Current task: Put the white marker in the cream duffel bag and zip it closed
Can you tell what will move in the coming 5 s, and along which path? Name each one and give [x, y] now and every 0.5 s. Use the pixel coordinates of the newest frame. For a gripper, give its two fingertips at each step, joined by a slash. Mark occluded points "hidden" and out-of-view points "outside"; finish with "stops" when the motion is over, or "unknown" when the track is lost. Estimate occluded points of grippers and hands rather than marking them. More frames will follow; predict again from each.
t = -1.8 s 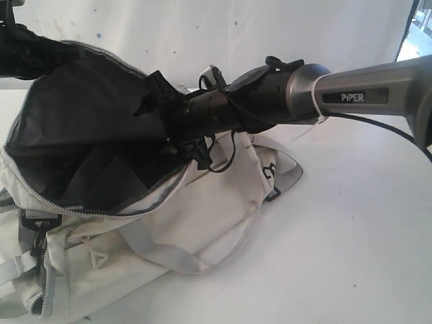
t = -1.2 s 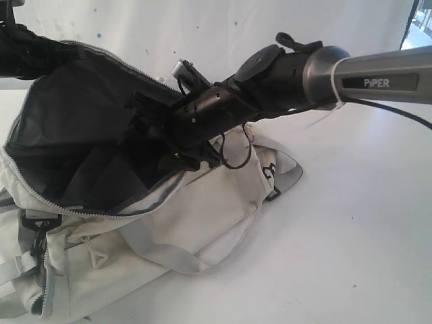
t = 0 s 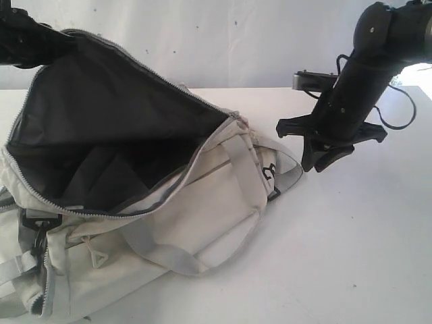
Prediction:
cream duffel bag: [128, 180] [134, 195] stops
robot's left gripper: [72, 42]/[72, 42] [102, 92]/[102, 93] [89, 136]/[95, 157] [96, 118]/[115, 146] [91, 128]/[126, 127] [134, 105]/[171, 102] [165, 89]/[205, 94] [97, 119]/[147, 125] [2, 131]/[71, 142] outside/[68, 156] outside/[57, 180]
robot's right gripper: [301, 169]/[312, 169] [304, 160]/[315, 162] [299, 156]/[310, 158] [280, 141]/[293, 142] [268, 165]/[282, 164] [269, 149]/[284, 152] [268, 125]/[284, 123] [246, 120]/[270, 124] [240, 94]/[270, 107] [223, 110]/[254, 118] [223, 112]/[254, 120]

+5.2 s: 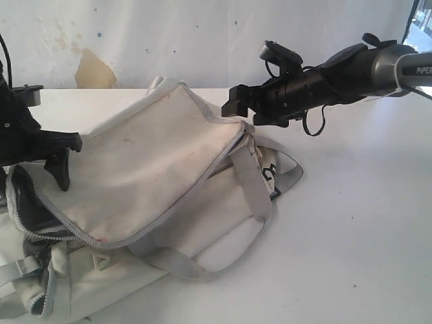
cream duffel bag: [135, 198] [136, 198] [142, 195] [164, 179] [169, 176] [171, 178] [171, 180] [171, 180] [171, 181] [171, 181] [169, 184]
robot's left gripper: [16, 193]/[83, 184] [38, 188]/[75, 182] [64, 176]/[68, 175] [91, 119]/[94, 117] [96, 111]/[99, 109] [73, 120]/[108, 100] [55, 119]/[94, 109] [53, 143]/[88, 135] [54, 142]/[89, 133] [54, 140]/[89, 131] [59, 137]/[93, 127]
robot's right gripper: [224, 114]/[253, 122] [233, 131]/[257, 137] [247, 134]/[251, 135] [279, 131]/[283, 132] [293, 140]/[298, 142] [284, 144]/[319, 150] [300, 181]/[330, 172] [301, 181]/[318, 174] [291, 177]/[307, 170] [298, 181]/[299, 181] [268, 181]/[268, 181]

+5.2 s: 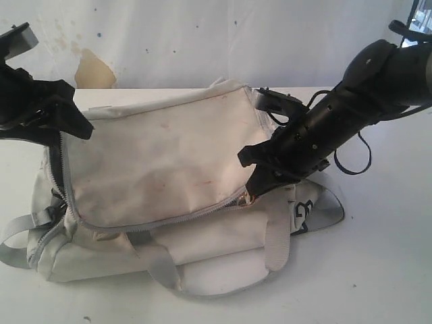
robot's left gripper: [66, 137]/[100, 130] [113, 128]/[141, 132] [200, 151]/[235, 159] [260, 197]/[304, 189] [276, 202]/[321, 201] [265, 196]/[309, 196] [266, 211]/[309, 209] [279, 192]/[309, 190] [274, 203]/[300, 201] [295, 194]/[299, 194] [296, 211]/[299, 212]
robot's right gripper: [250, 194]/[250, 194] [230, 182]/[257, 184] [277, 149]/[305, 157] [288, 146]/[317, 155] [289, 146]/[317, 154] [294, 143]/[323, 153] [294, 138]/[323, 148] [294, 138]/[323, 148] [294, 138]/[323, 148] [294, 138]/[323, 148] [299, 143]/[321, 150]

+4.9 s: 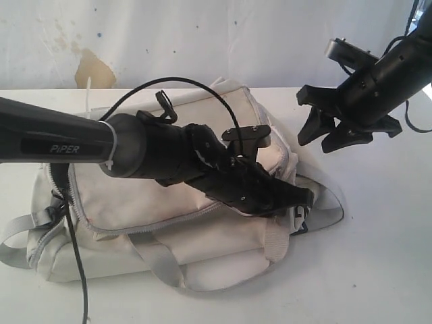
cream duffel bag: [169, 185] [169, 186] [169, 186] [169, 186] [169, 187] [167, 186] [164, 183] [168, 180] [173, 177] stops
robot's left gripper: [297, 210]/[300, 210] [288, 209]/[291, 211] [287, 210]/[290, 212] [277, 212]/[280, 213] [211, 205]/[213, 208] [154, 182]/[157, 184] [159, 218]/[162, 220] [127, 233]/[129, 235] [57, 204]/[60, 206] [34, 182]/[37, 182] [95, 165]/[97, 166]
robot's right gripper: [299, 141]/[322, 148] [277, 137]/[299, 148] [266, 149]/[289, 158] [282, 154]/[286, 155] [285, 151]/[288, 152] [282, 149]/[285, 150] [270, 126]/[272, 129] [277, 124]/[280, 126] [294, 122]/[296, 124] [295, 126]/[297, 128] [278, 100]/[308, 111]

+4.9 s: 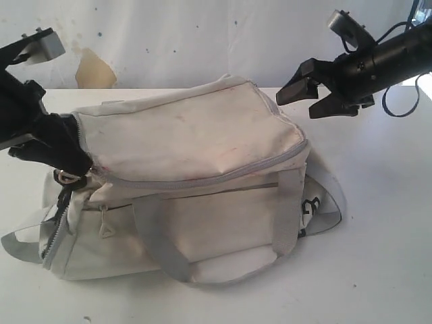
robot's left gripper: [90, 168]/[92, 169] [91, 158]/[93, 159] [87, 157]/[89, 158] [84, 155]/[87, 156] [79, 156]/[82, 157] [80, 151]/[83, 151] [61, 138]/[65, 138] [35, 134]/[38, 133] [41, 126]/[44, 125] [39, 111]/[43, 110] [29, 86]/[32, 86]
robot's right gripper: [278, 101]/[308, 114] [236, 106]/[263, 97] [142, 149]/[166, 122] [95, 176]/[123, 141] [98, 192]/[118, 165] [111, 185]/[113, 182] [116, 181]/[118, 178] [109, 167]/[111, 164] [123, 166]/[125, 163] [130, 167]/[132, 164] [133, 168]/[135, 165]

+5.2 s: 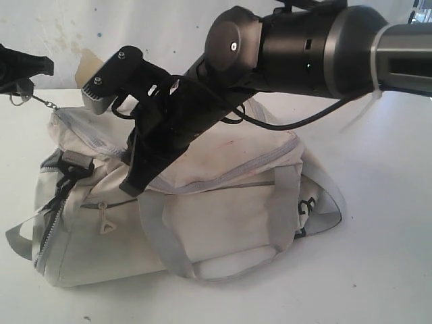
robot's left gripper: [31, 87]/[35, 87] [17, 81]/[48, 80] [12, 97]/[56, 93] [15, 95]/[42, 92] outside outside outside outside outside outside outside
robot's right gripper: [133, 166]/[134, 163] [133, 176]/[142, 163] [148, 173]/[185, 153] [261, 144]/[281, 143] [368, 134]/[373, 134] [390, 133]/[390, 133] [406, 109]/[406, 109] outside outside outside outside

